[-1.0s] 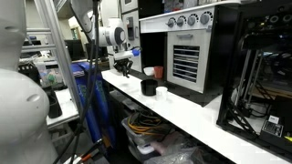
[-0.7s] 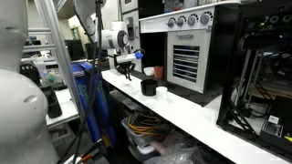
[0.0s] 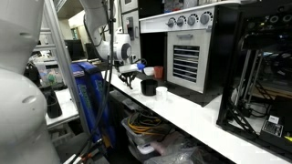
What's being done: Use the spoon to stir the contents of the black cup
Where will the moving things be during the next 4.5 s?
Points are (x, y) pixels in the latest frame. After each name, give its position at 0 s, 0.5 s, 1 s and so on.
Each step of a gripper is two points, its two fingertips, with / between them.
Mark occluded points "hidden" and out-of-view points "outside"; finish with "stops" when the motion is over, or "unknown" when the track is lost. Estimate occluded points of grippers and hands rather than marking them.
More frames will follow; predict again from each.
wooden spoon: (127, 82) (128, 84) (128, 86) (128, 86) (128, 88) stops
gripper: (130, 85)/(128, 85) (130, 87)/(128, 88) (131, 88)/(129, 89) (131, 88)/(129, 88) (131, 90)/(129, 90) (132, 90)/(128, 91) (131, 77)/(121, 80) (123, 54)/(110, 57) (130, 43)/(116, 46) (135, 49)/(120, 51)

